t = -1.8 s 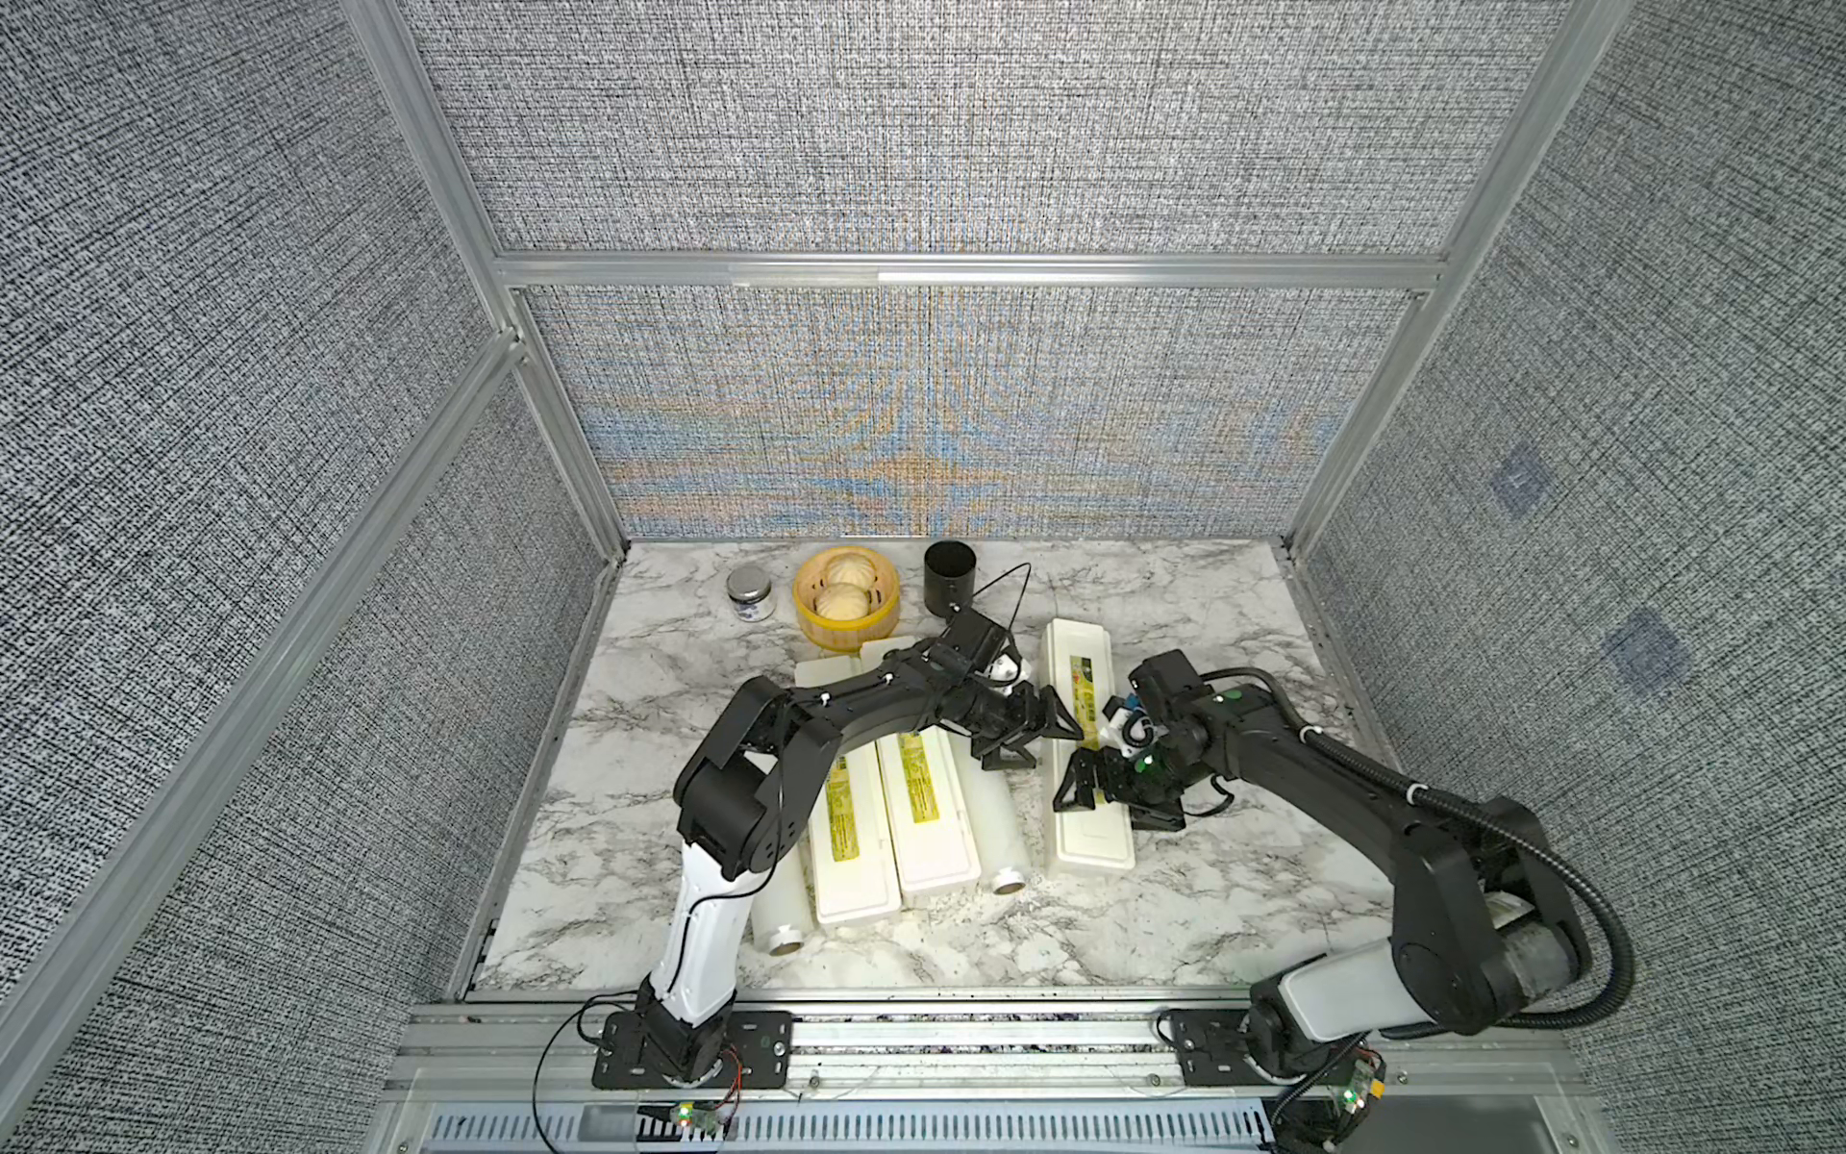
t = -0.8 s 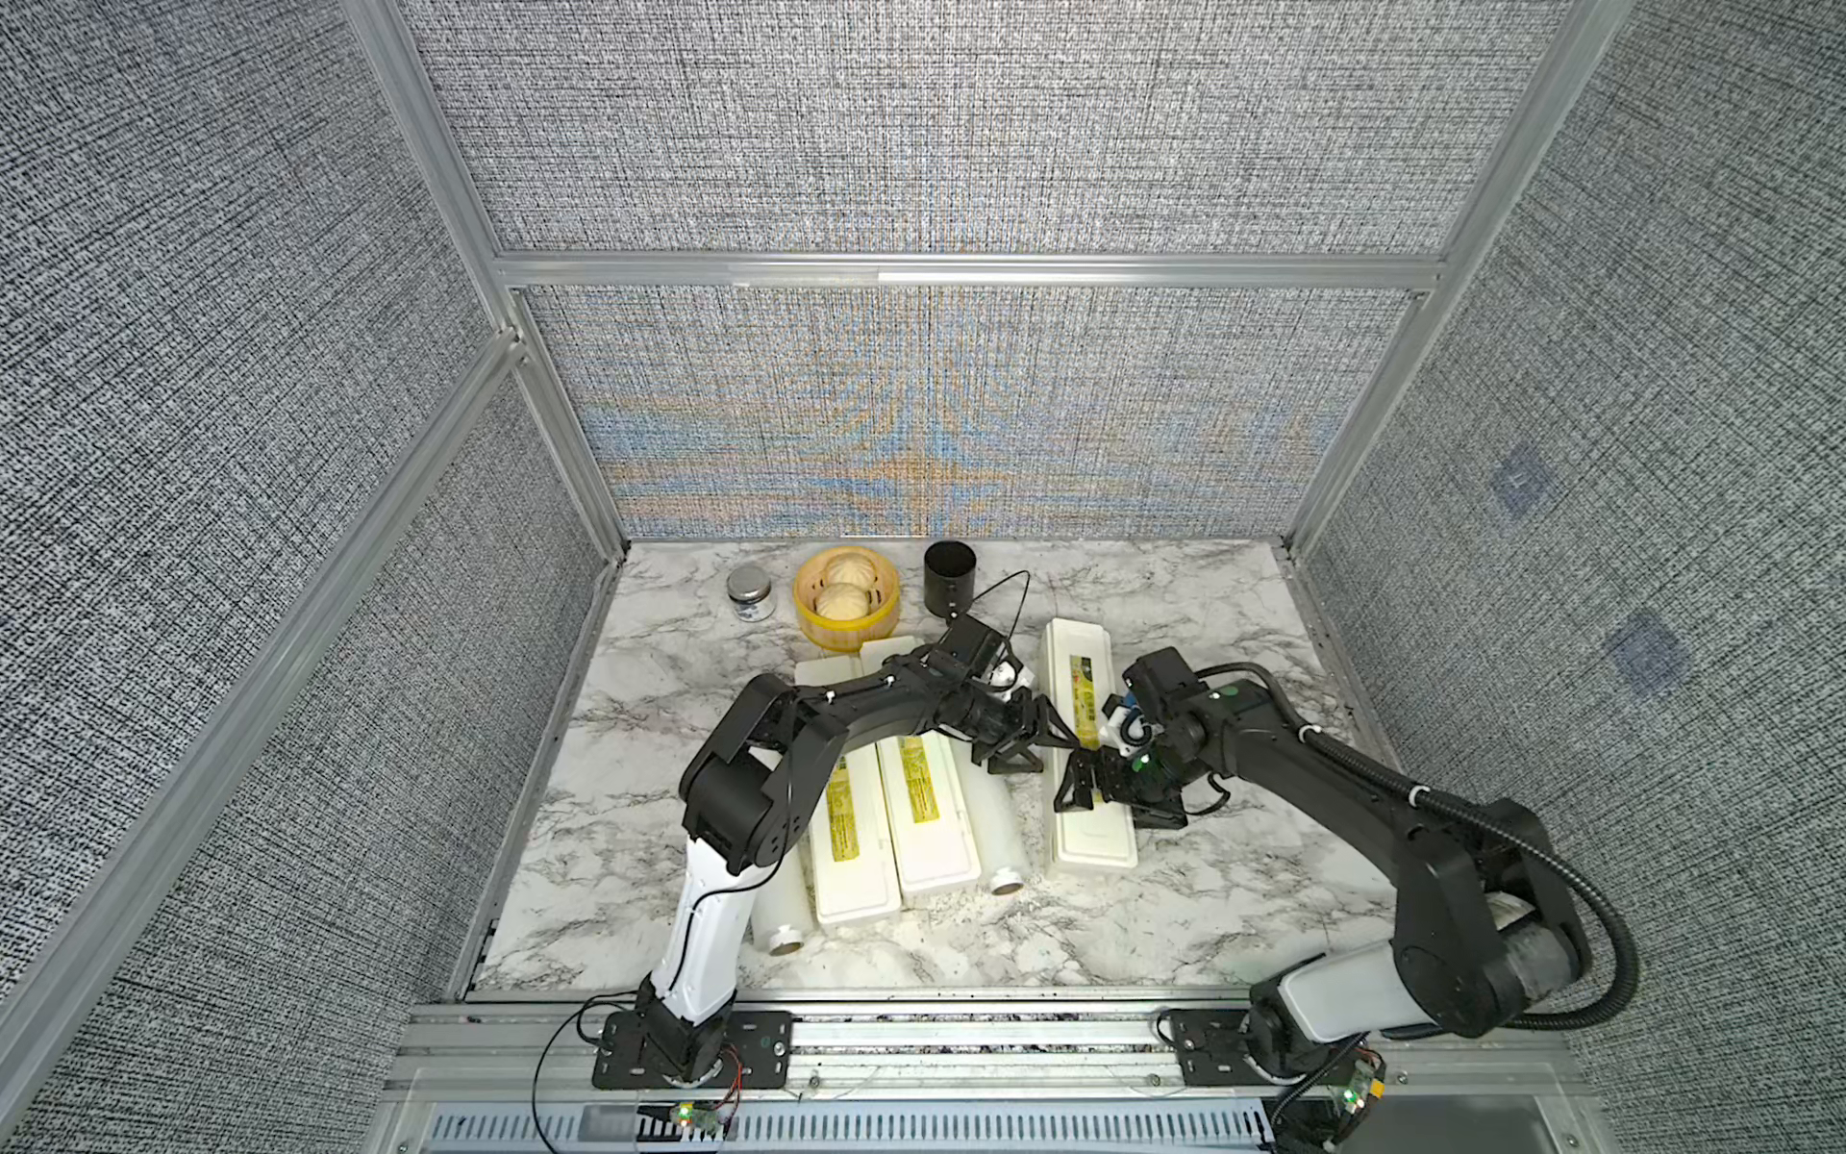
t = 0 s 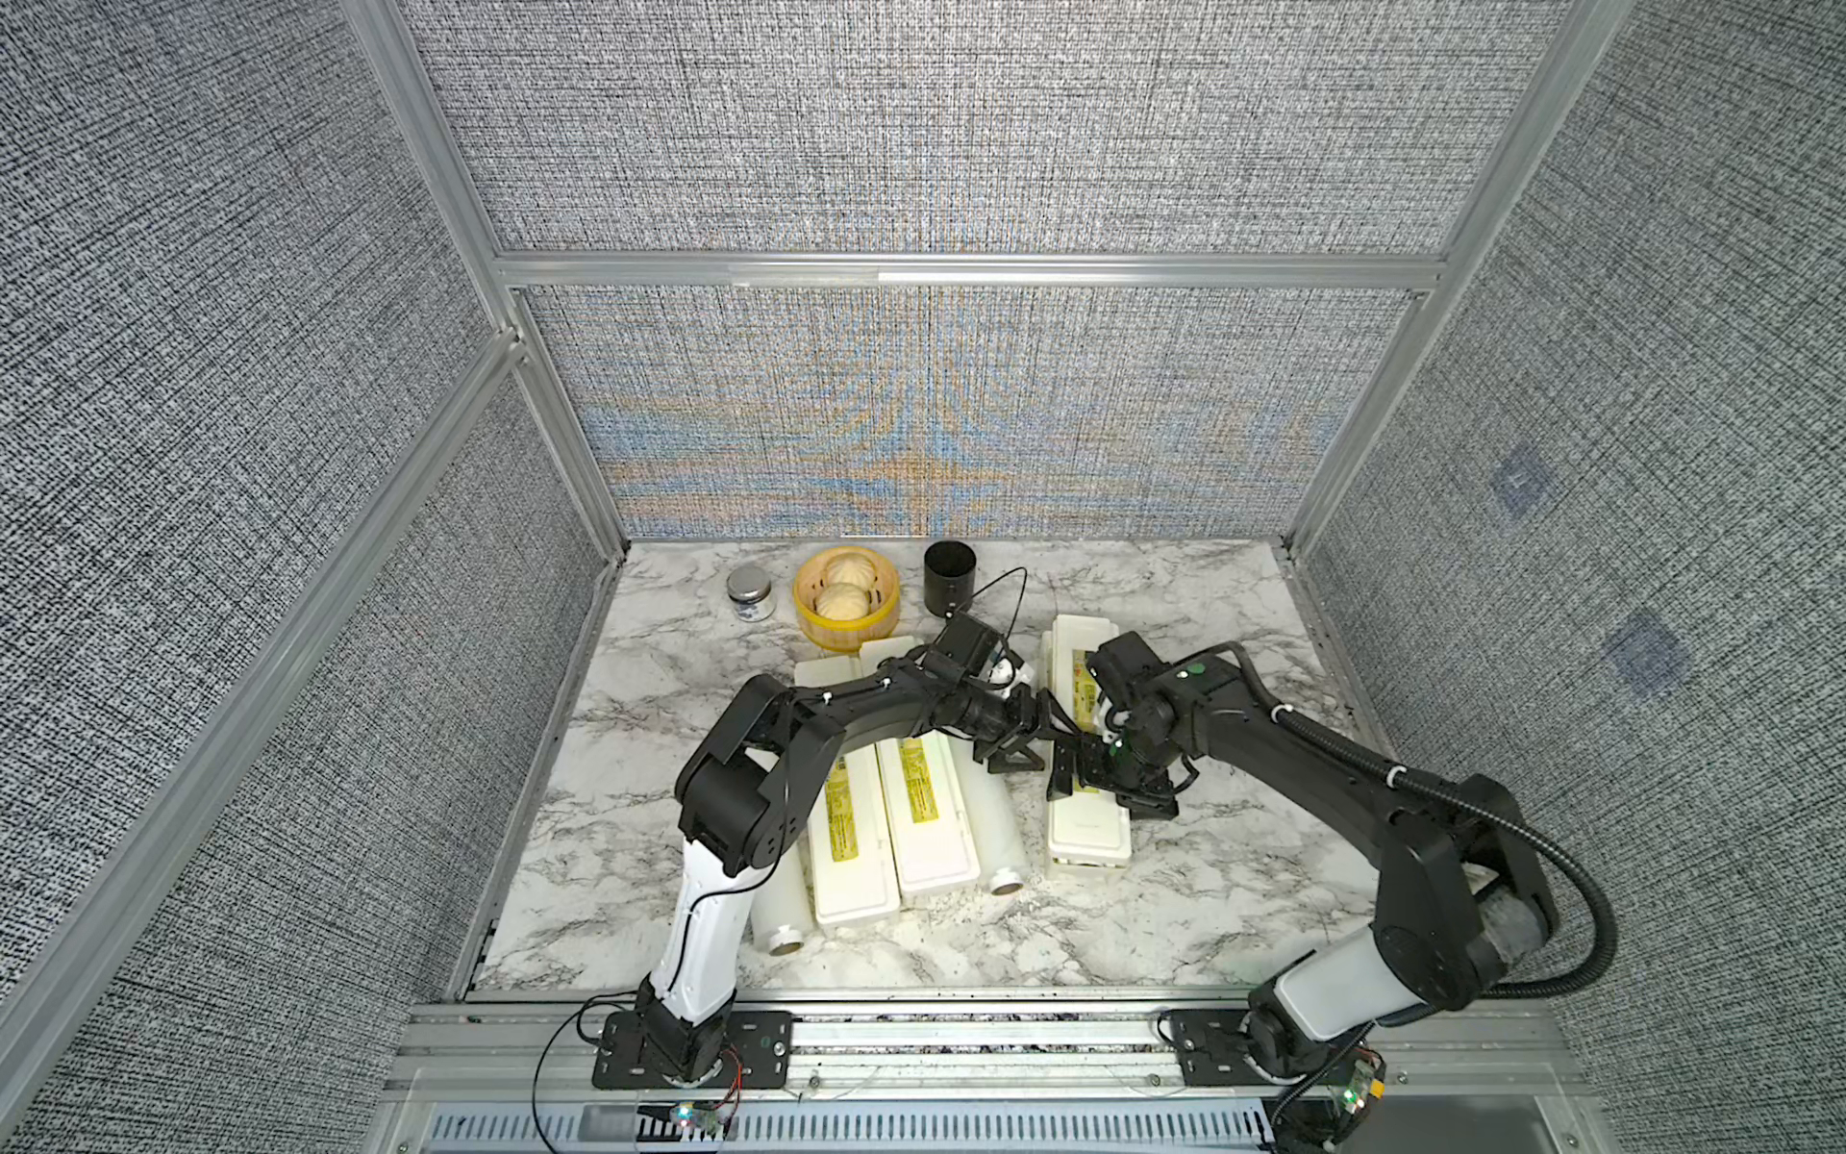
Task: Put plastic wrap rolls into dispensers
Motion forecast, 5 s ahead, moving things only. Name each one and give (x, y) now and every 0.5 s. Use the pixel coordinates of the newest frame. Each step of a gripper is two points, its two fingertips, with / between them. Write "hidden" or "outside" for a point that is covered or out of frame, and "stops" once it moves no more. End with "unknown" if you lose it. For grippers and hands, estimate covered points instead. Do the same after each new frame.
plastic wrap roll: (773, 822) (773, 822) (773, 822) (773, 822) (773, 822) (767, 824) (733, 829) (696, 833) (673, 837) stops

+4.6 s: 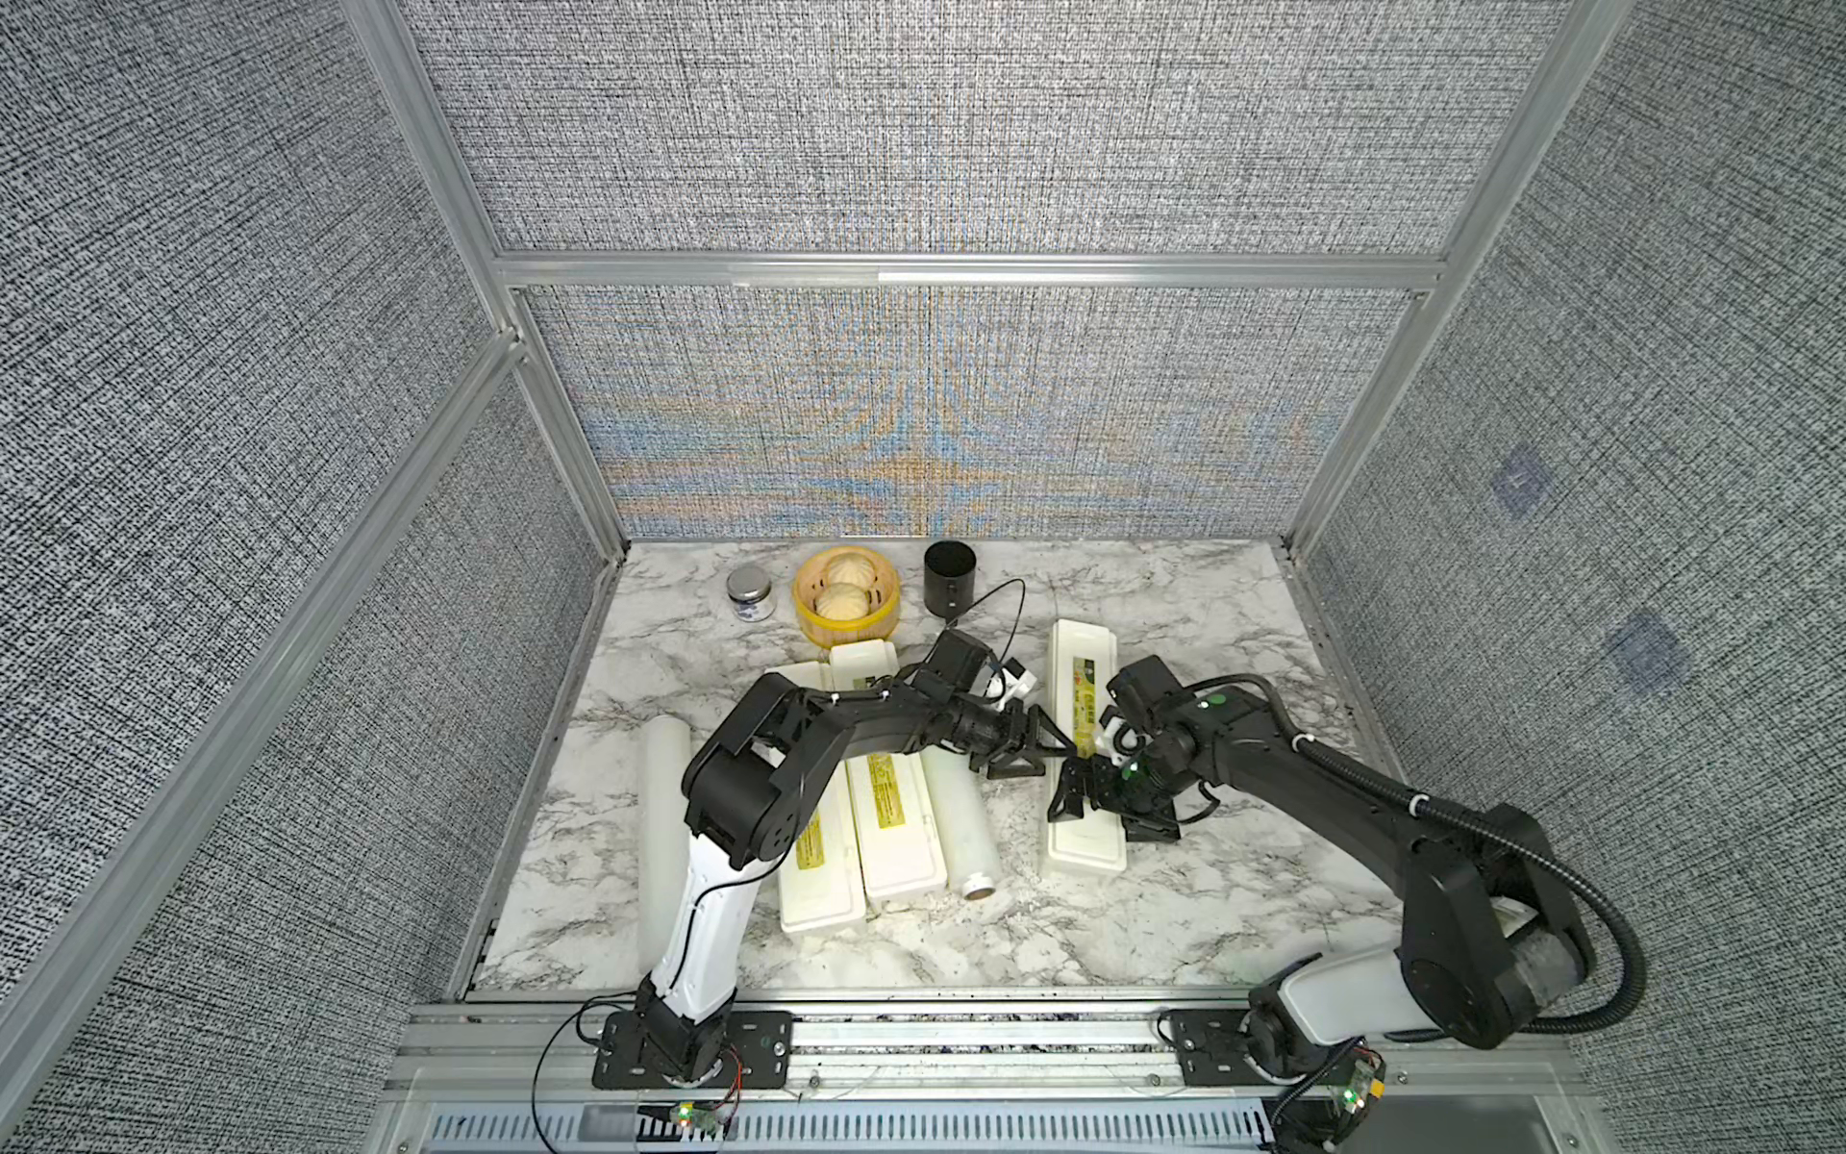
robot's left gripper: (1039, 777)/(1067, 760) (1038, 778)/(1065, 762) (1036, 776)/(1065, 760) (1029, 808)/(1060, 791) (1027, 841)/(1059, 824) (1036, 838)/(1066, 821) (1033, 777)/(1067, 762) (1042, 698)/(1072, 681) stops
robot's right gripper: (1053, 818)/(1118, 837) (1067, 808)/(1135, 826) (1076, 813)/(1128, 837) (1064, 810)/(1102, 836) (1061, 808)/(1097, 834) (1067, 804)/(1106, 830) (1098, 754)/(1140, 782) (1085, 688)/(1116, 714) (1075, 678)/(1101, 701) (1072, 671)/(1098, 695) (1078, 669)/(1118, 691)

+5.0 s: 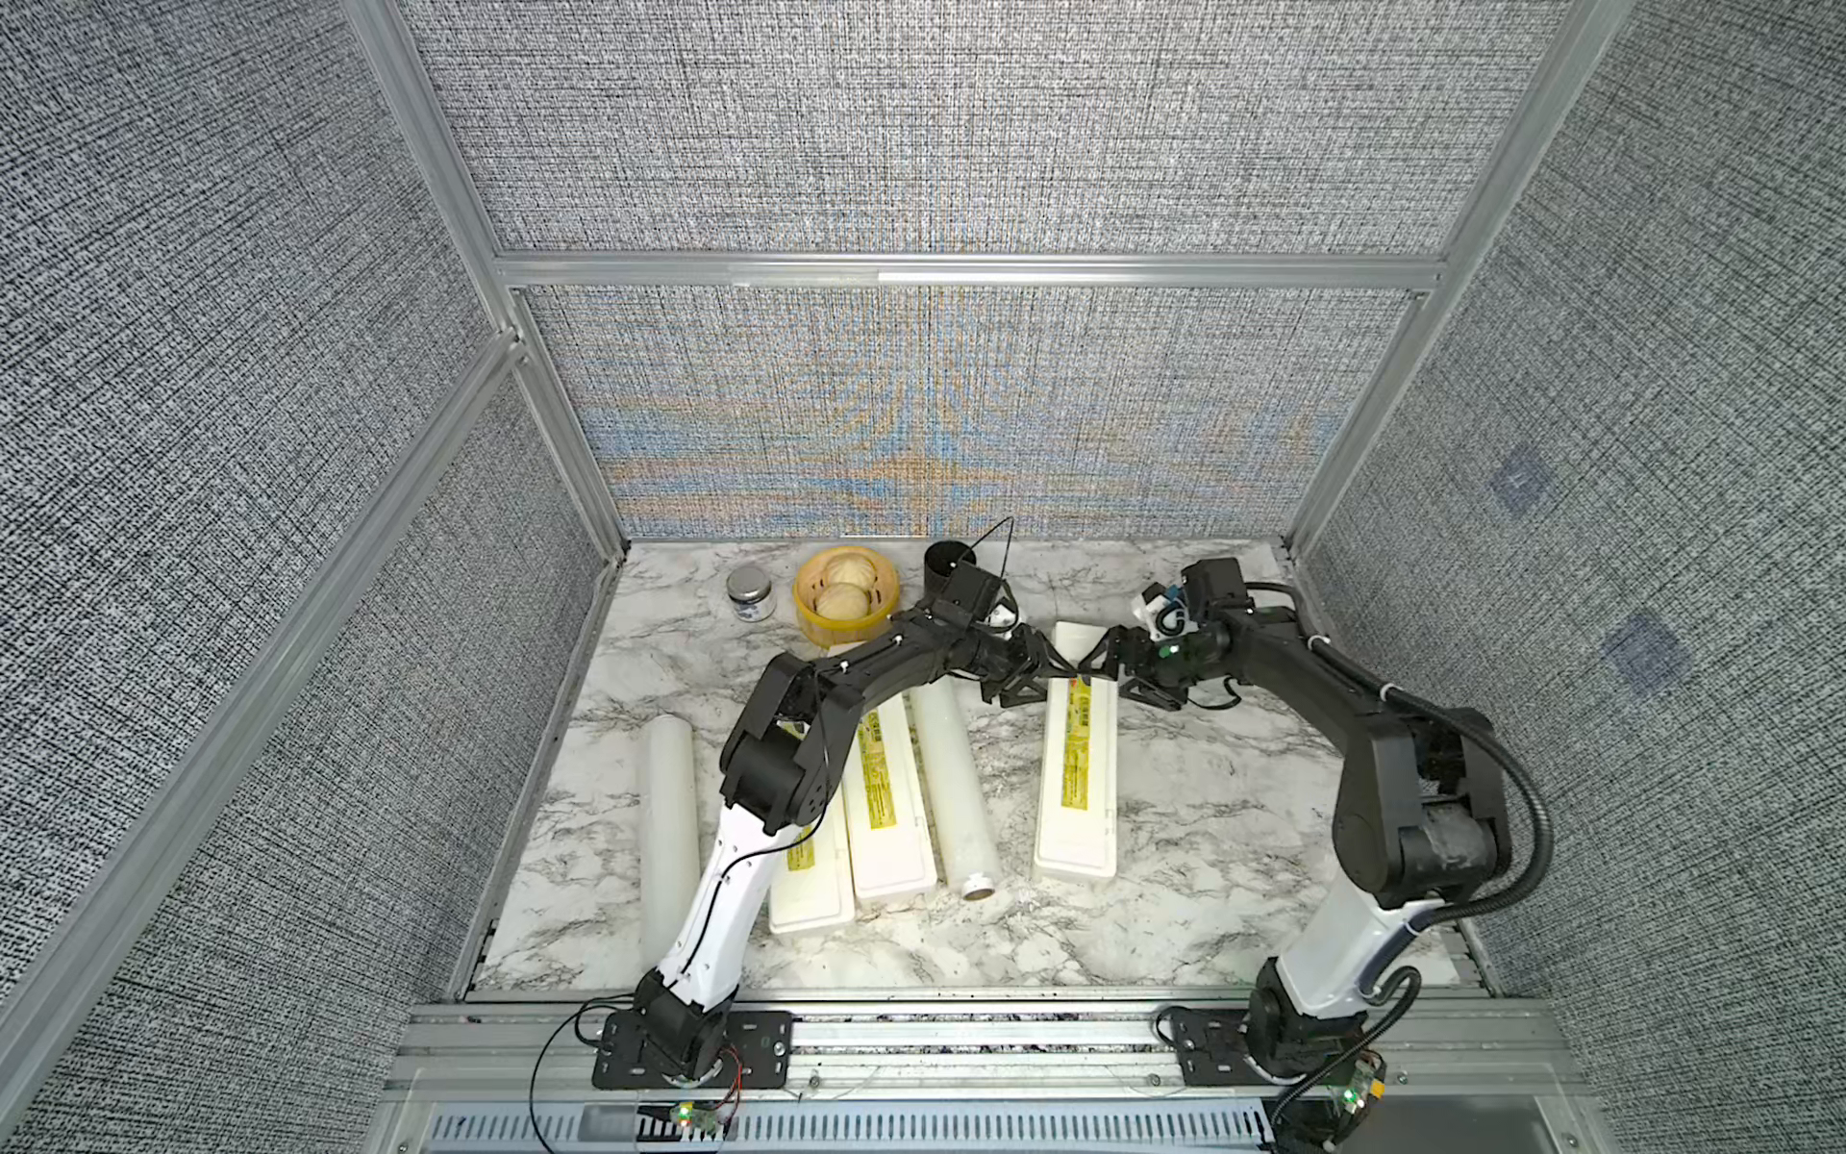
robot's left gripper: (1051, 694)/(1075, 673) (1018, 705)/(1042, 683) (1044, 686)/(1071, 663) (1051, 698)/(1076, 677) (1051, 698)/(1074, 676) (1058, 668)/(1078, 643) (1057, 673)/(1075, 649) (1040, 663)/(1064, 640) (1014, 687)/(1039, 665) (1013, 692)/(1039, 670) (1039, 708)/(1064, 688)
robot's right gripper: (1078, 669)/(1118, 691) (1067, 719)/(1127, 735) (1071, 706)/(1130, 723) (1073, 690)/(1107, 716) (1080, 679)/(1106, 705) (1079, 672)/(1108, 698) (1079, 658)/(1108, 682) (1093, 667)/(1147, 688) (1060, 718)/(1126, 731) stops

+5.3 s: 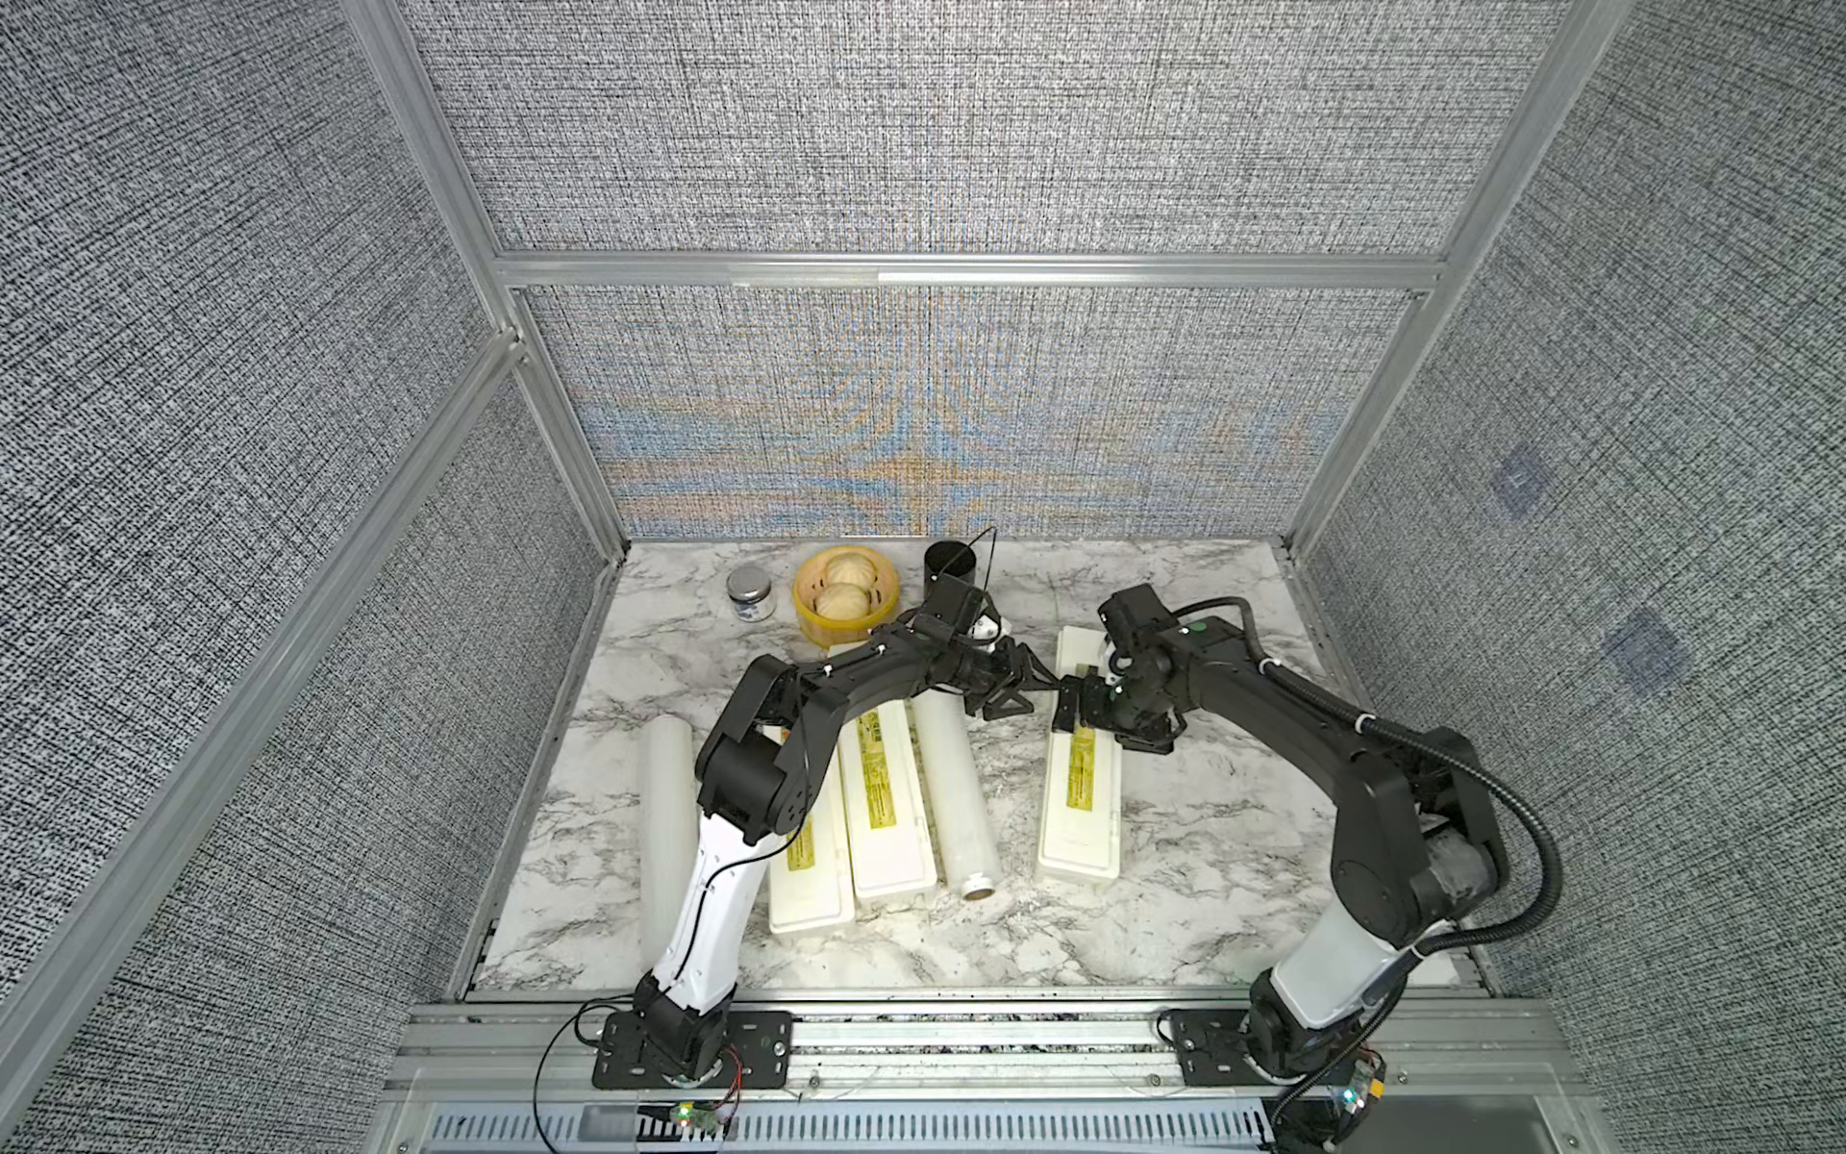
white dispenser with yellow label: (1082, 753) (1082, 753) (1082, 753) (1082, 753) (1085, 750) (1088, 750) (1094, 751) (1123, 756) (1155, 755) (1184, 750) (1191, 750)
robot's left gripper: (1035, 706)/(1060, 685) (1025, 700)/(1049, 679) (1022, 705)/(1046, 683) (1019, 708)/(1043, 686) (1035, 714)/(1058, 693) (1046, 712)/(1069, 693) (1045, 716)/(1068, 696) (1051, 752)/(1075, 733) (1087, 758)/(1109, 742) (1110, 731)/(1132, 716) (1110, 717)/(1135, 703)
robot's right gripper: (1054, 728)/(1122, 744) (1053, 728)/(1122, 741) (1051, 736)/(1117, 744) (1052, 736)/(1109, 744) (1052, 735)/(1108, 746) (1049, 736)/(1119, 745) (1096, 742)/(1167, 757) (1130, 747)/(1196, 763) (1111, 732)/(1157, 746) (1140, 715)/(1182, 729) (1148, 691)/(1195, 705)

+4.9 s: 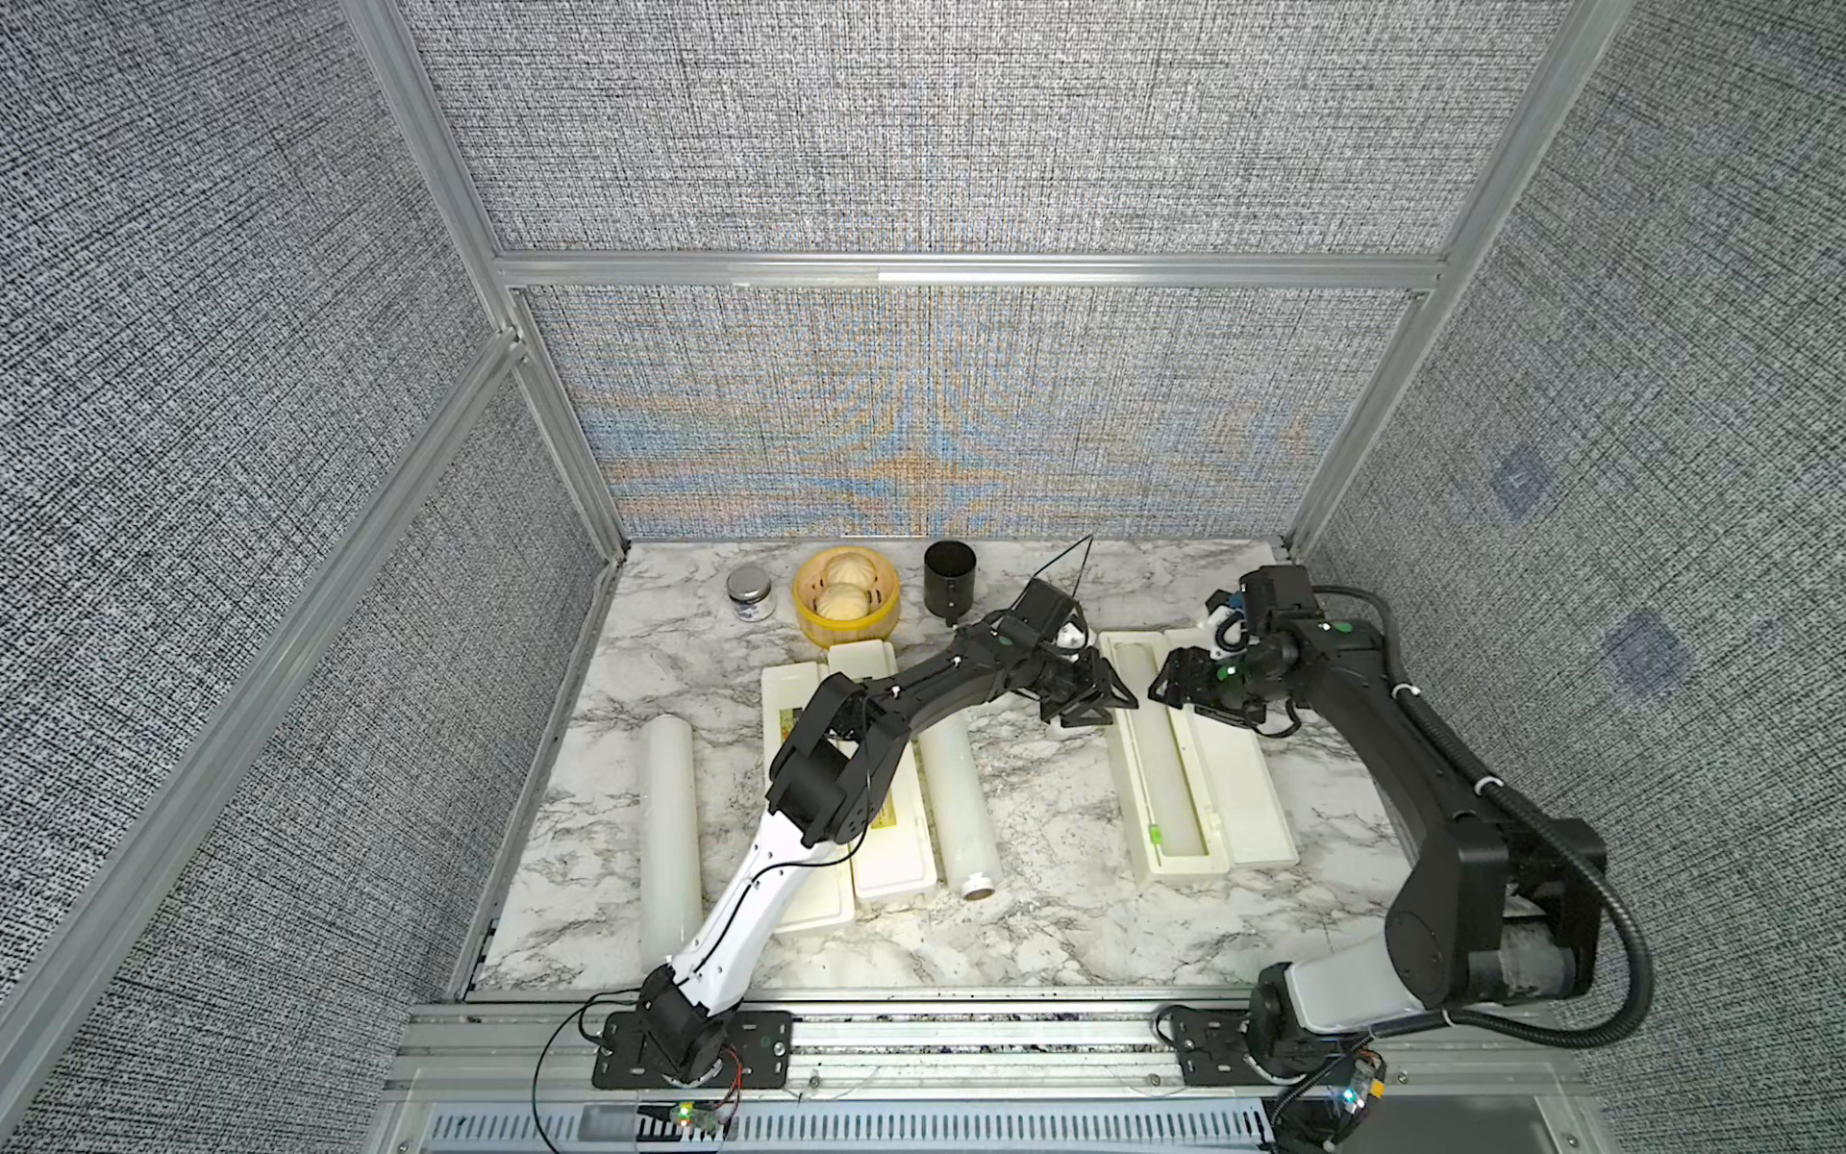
white dispenser with yellow label: (877, 770) (877, 770) (877, 770) (877, 770) (881, 770) (903, 770) (923, 763) (959, 734) (997, 702) (1007, 689) (995, 687)
plastic wrap roll: (949, 776) (949, 776) (949, 776) (949, 776) (953, 775) (975, 770) (1005, 763) (1031, 757) (1055, 752) (1076, 747) (1076, 747)
robot's left gripper: (1115, 717)/(1138, 703) (1015, 679)/(1047, 663) (866, 686)/(899, 666) (788, 708)/(825, 684) (787, 716)/(822, 691) (797, 714)/(832, 689) (800, 711)/(834, 686) (839, 666)/(867, 639) (921, 612)/(933, 587) (939, 603)/(956, 582) (957, 608)/(974, 585)
robot's right gripper: (1148, 693)/(1193, 707) (1086, 713)/(1140, 717) (907, 737)/(976, 724) (847, 755)/(917, 742) (846, 766)/(916, 752) (865, 775)/(935, 762) (881, 777)/(946, 763) (928, 729)/(981, 728) (990, 692)/(1012, 704) (989, 687)/(997, 702) (977, 688)/(983, 704)

